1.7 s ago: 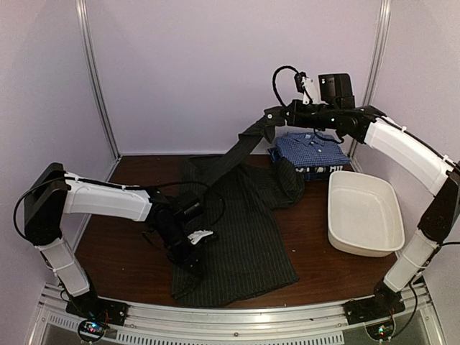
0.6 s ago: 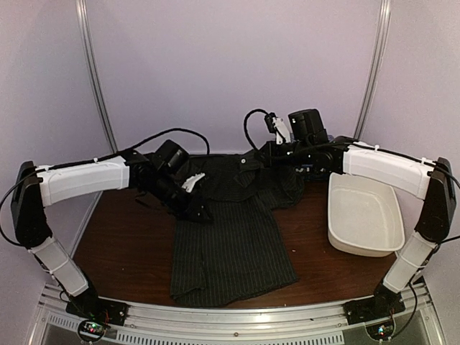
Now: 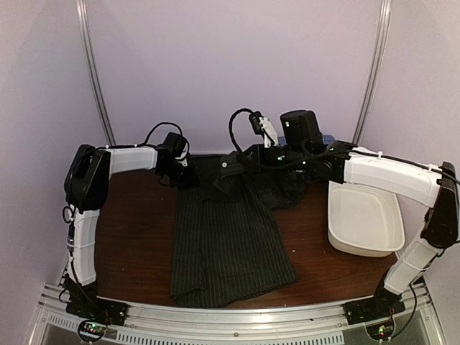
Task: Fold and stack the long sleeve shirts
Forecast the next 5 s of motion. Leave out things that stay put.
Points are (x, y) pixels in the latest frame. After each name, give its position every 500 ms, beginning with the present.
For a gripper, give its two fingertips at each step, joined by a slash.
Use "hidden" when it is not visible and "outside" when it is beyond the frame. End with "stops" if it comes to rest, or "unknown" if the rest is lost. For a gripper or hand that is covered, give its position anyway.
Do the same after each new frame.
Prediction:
left gripper: (194, 187)/(199, 184) (188, 184)/(193, 181) (181, 181)/(186, 178) (177, 192)/(183, 188) (173, 207)/(180, 202) (182, 240)/(188, 235) (184, 245)/(190, 242) (189, 243)/(194, 240) (181, 242)/(186, 238) (175, 243)/(182, 238) (180, 247)/(187, 240)
right gripper: (233, 161)/(234, 165) (219, 183)/(220, 187) (204, 205)/(206, 209) (207, 215)/(210, 219) (215, 222)/(219, 227) (215, 227)/(220, 232) (220, 226)/(227, 234) (224, 225)/(230, 233) (223, 223)/(229, 230) (221, 216)/(226, 223) (218, 212)/(223, 219)

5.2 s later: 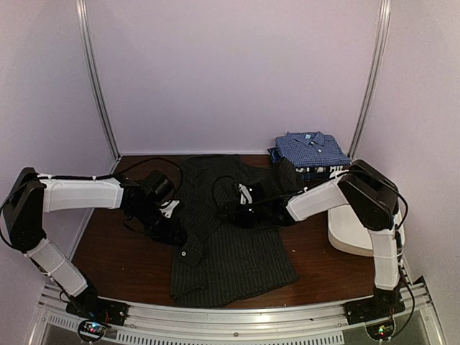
left gripper: (180, 246)/(187, 240) (180, 245)/(187, 240) (180, 245)/(187, 240) (180, 245)/(185, 242) (189, 251)/(195, 247) (199, 261)/(204, 257) (197, 260)/(202, 256) (194, 253)/(199, 249) (195, 255)/(200, 251) (174, 239)/(179, 235) (155, 225)/(160, 221)
right gripper: (216, 213)/(222, 220) (219, 214)/(224, 221) (220, 214)/(224, 219) (236, 207)/(240, 212) (238, 206)/(242, 210) (239, 206)/(242, 211) (239, 206)/(243, 211) (239, 206)/(243, 211) (234, 208)/(238, 213) (214, 237)/(219, 243) (198, 265)/(205, 271)

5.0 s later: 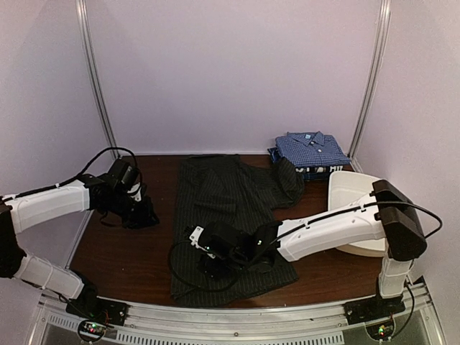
dark pinstriped long sleeve shirt: (232, 229) (232, 229) (232, 229) (232, 229) (232, 229) (232, 229) (231, 229) (231, 229) (208, 230) (202, 230) (201, 230)
left gripper: (155, 225)/(160, 221) (153, 224)/(158, 221) (153, 223)/(158, 219) (153, 223)/(159, 219) (156, 224)/(161, 220) (161, 231)/(166, 228) (167, 239)/(172, 235) (171, 246)/(176, 242) (143, 241)/(149, 238) (139, 233)/(145, 230) (148, 199)/(154, 195)
right gripper: (199, 267)/(206, 272) (198, 265)/(204, 268) (200, 255)/(206, 259) (200, 250)/(205, 254) (195, 260)/(200, 264) (203, 251)/(208, 255) (222, 228)/(227, 234) (240, 207)/(245, 214) (248, 211)/(253, 217) (272, 196)/(277, 204) (253, 201)/(260, 208)

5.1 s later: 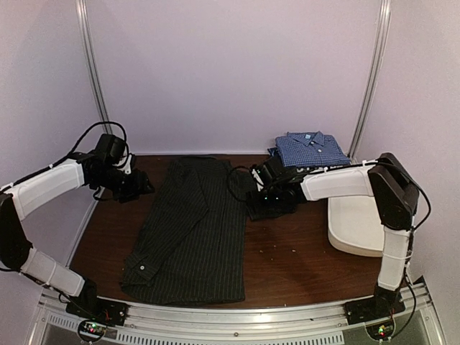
left gripper: (149, 193)/(155, 190) (170, 186)/(174, 182) (193, 190)/(197, 187) (197, 194)/(202, 190) (200, 196)/(205, 192) (212, 195)/(216, 191) (224, 195)/(226, 187) (221, 187)/(223, 182) (194, 160)/(196, 156) (158, 151)/(159, 147) (151, 156)/(152, 153)
right gripper: (249, 202)/(257, 209) (248, 208)/(256, 215) (253, 209)/(260, 216) (253, 209)/(259, 215) (253, 210)/(258, 215) (250, 196)/(253, 201) (233, 195)/(236, 200) (227, 196)/(231, 201) (246, 185)/(250, 193) (249, 191)/(254, 199) (244, 194)/(248, 199)

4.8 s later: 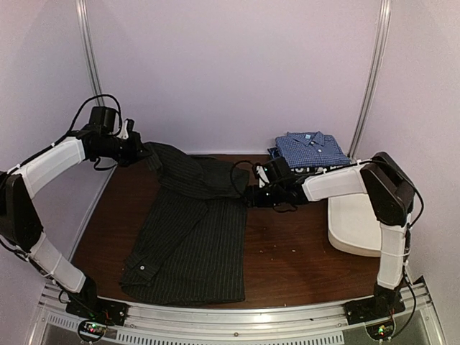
dark pinstriped long sleeve shirt: (193, 227) (202, 224) (211, 221) (215, 219) (215, 218) (215, 218) (215, 218) (214, 216) (210, 212) (201, 214) (198, 213)
left gripper: (150, 155)/(152, 152) (152, 159)/(154, 155) (154, 162)/(156, 159) (161, 157)/(163, 153) (165, 150)/(167, 146) (166, 148)/(167, 145) (167, 147)/(168, 144) (167, 135)/(169, 132) (156, 117)/(157, 114) (132, 122)/(133, 119) (124, 115)/(124, 112)
right gripper: (242, 196)/(246, 201) (248, 190)/(251, 195) (254, 184)/(257, 189) (260, 200)/(264, 206) (264, 225)/(269, 232) (269, 246)/(273, 252) (274, 266)/(278, 272) (275, 268)/(277, 272) (267, 260)/(270, 264) (239, 266)/(242, 270) (227, 266)/(231, 269)

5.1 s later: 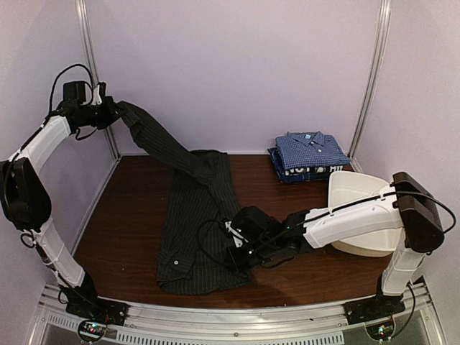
dark pinstriped long sleeve shirt: (197, 212) (197, 213) (197, 212) (196, 211) (196, 211) (197, 213) (199, 221) (200, 224) stops
left gripper: (123, 112)/(124, 109) (126, 116)/(127, 113) (127, 110)/(128, 107) (125, 106)/(126, 103) (128, 108)/(128, 105) (134, 116)/(135, 113) (164, 138)/(165, 135) (187, 165)/(188, 162) (200, 183)/(201, 180) (205, 201)/(207, 199) (208, 223)/(211, 220)
right gripper: (226, 265)/(229, 269) (208, 258)/(211, 262) (214, 268)/(218, 272) (206, 259)/(211, 264) (201, 263)/(205, 268) (201, 271)/(205, 276) (197, 249)/(202, 254) (219, 252)/(224, 257) (230, 272)/(236, 278) (230, 266)/(235, 271) (239, 232)/(243, 238)

